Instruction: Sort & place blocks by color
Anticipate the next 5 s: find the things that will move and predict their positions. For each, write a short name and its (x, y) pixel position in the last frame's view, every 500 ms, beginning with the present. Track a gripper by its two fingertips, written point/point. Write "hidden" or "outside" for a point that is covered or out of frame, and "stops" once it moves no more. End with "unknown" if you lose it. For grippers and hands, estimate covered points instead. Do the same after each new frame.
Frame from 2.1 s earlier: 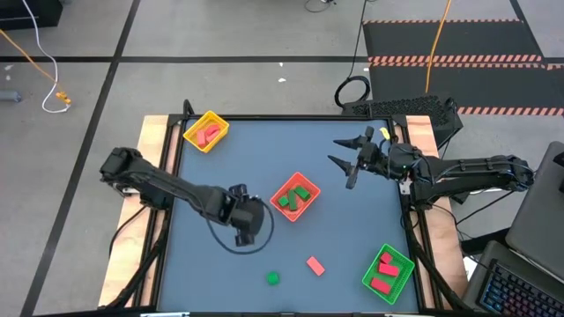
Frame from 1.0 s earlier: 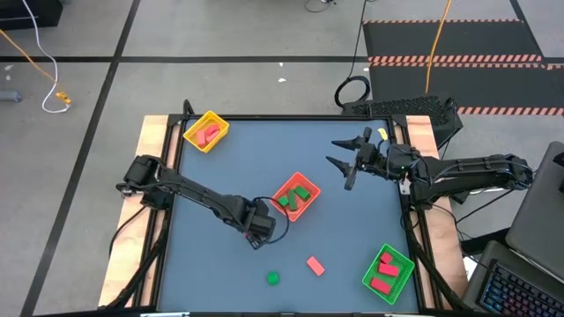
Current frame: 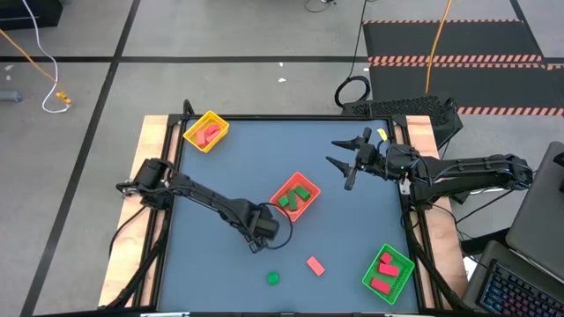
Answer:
red block: hidden hidden (287, 193) (287, 200) (290, 201) (293, 201) stops
robot's left gripper: (247, 224)/(251, 230) (263, 215)/(265, 222) (287, 191)/(289, 200) (285, 199)/(286, 206) (284, 201)/(285, 208) (292, 200)/(293, 206) (295, 200)/(296, 206) (294, 200)/(295, 207) (294, 199)/(295, 206) (294, 192)/(296, 203) (285, 155)/(286, 168)
robot's right gripper: (327, 155)/(333, 142) (327, 156)/(332, 142) (326, 178)/(326, 162) (312, 204)/(310, 189) (299, 209)/(298, 196) (297, 210)/(296, 197) (297, 208)/(296, 197) (297, 205)/(296, 200) (297, 204)/(296, 201) (296, 202)/(296, 199) (301, 199)/(301, 196)

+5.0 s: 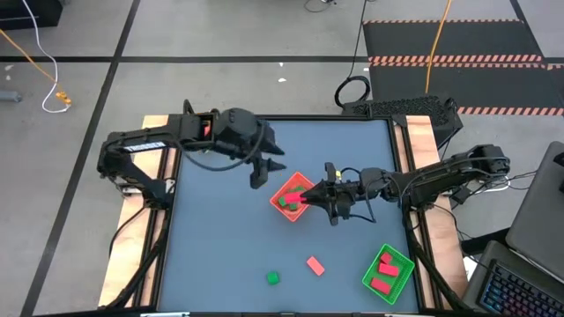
red block: (294, 197) (310, 198) (339, 233) (370, 260) (382, 268) (386, 273) (385, 278) stops
robot's left gripper: (285, 155)/(286, 168) (290, 148)/(291, 160) (293, 145)/(294, 154) (289, 149)/(290, 157) (279, 143)/(281, 151) (278, 148)/(280, 156) (270, 142)/(273, 150) (268, 142)/(271, 150) (270, 141)/(273, 148) (261, 141)/(264, 148) (260, 151)/(261, 159)
robot's right gripper: (301, 199)/(301, 196) (313, 195)/(312, 191) (341, 229)/(340, 226) (369, 257)/(369, 255) (383, 264)/(383, 262) (384, 268)/(386, 261) (374, 270)/(375, 261) (339, 231)/(341, 221) (323, 238)/(326, 229) (318, 237)/(320, 225) (311, 243)/(314, 232)

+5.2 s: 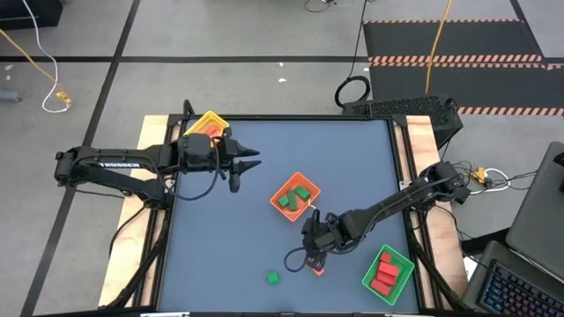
orange block: (315, 265) hidden hidden hidden hidden (287, 210) (278, 198) (271, 190) (269, 188) stops
robot's left gripper: (260, 153)/(261, 161) (260, 155)/(261, 163) (259, 171)/(259, 180) (258, 173)/(259, 181) (258, 173)/(258, 182) (258, 173)/(258, 182) (258, 175)/(258, 183) (260, 177)/(260, 185) (272, 185)/(271, 194) (277, 180)/(275, 200) (277, 185)/(275, 199)
robot's right gripper: (309, 251)/(315, 241) (308, 264)/(313, 254) (310, 269)/(316, 260) (319, 261)/(325, 252) (320, 257)/(323, 252) (295, 223)/(298, 216) (271, 200)/(273, 193) (267, 191)/(269, 183) (263, 188)/(266, 180) stops

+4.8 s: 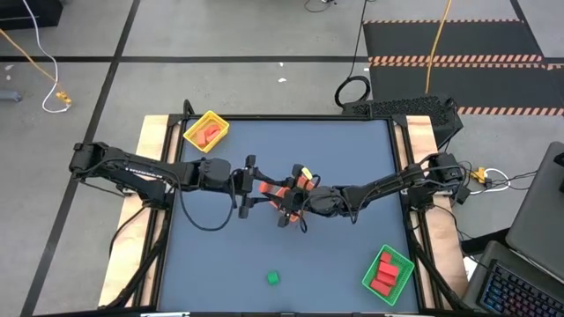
orange block: (267, 188) (264, 183) (266, 181) (265, 177) (264, 173) (243, 159) (221, 145) (204, 134) stops
robot's left gripper: (277, 182)/(275, 198) (277, 178)/(276, 195) (277, 175)/(277, 190) (276, 169)/(278, 179) (275, 170)/(276, 174) (258, 156)/(260, 159) (215, 116)/(218, 118) (206, 113)/(209, 115) (205, 116)/(214, 121) (225, 130)/(234, 138) (250, 184)/(250, 198)
robot's right gripper: (262, 189)/(265, 181) (261, 187)/(264, 179) (263, 183)/(267, 175) (265, 179)/(269, 172) (263, 182)/(270, 169) (263, 183)/(270, 170) (263, 183)/(270, 170) (272, 189)/(280, 174) (277, 187)/(284, 173) (283, 180)/(292, 167) (283, 188)/(291, 175)

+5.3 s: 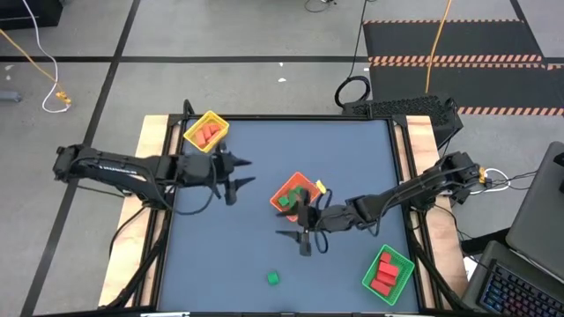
green cylinder block: (273, 278) (273, 278) (273, 278) (273, 278) (274, 277) (274, 275) (272, 271) (271, 268) (270, 264) stops
robot's left gripper: (252, 165)/(255, 179) (253, 161)/(257, 175) (251, 164)/(254, 179) (245, 178)/(247, 192) stops
robot's right gripper: (275, 230)/(276, 215) (269, 259)/(270, 245) (267, 277)/(269, 263) (270, 290)/(271, 276) (273, 283)/(273, 269) (274, 282)/(274, 268) (270, 278)/(270, 264) (268, 273)/(268, 260) (268, 270)/(269, 261) (268, 239)/(268, 238) (264, 259)/(264, 250)

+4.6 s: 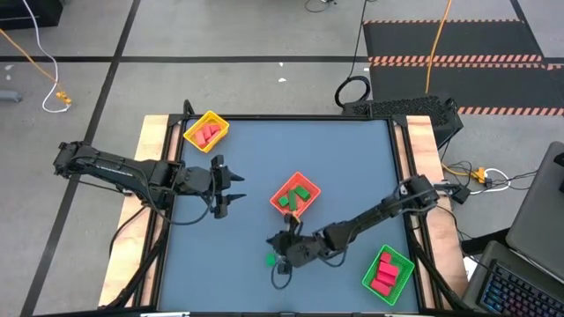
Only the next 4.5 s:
green cylinder block: (271, 260) (269, 260) (270, 260) (269, 260) (266, 261) hidden (304, 282) hidden hidden hidden
robot's right gripper: (267, 240)/(267, 240) (263, 258)/(264, 246) (263, 255)/(269, 242) (255, 267)/(260, 254) (253, 271)/(259, 259) (265, 270)/(272, 258) (292, 268)/(298, 258) (302, 282)/(307, 269) (297, 285)/(301, 273) (306, 284)/(310, 272)

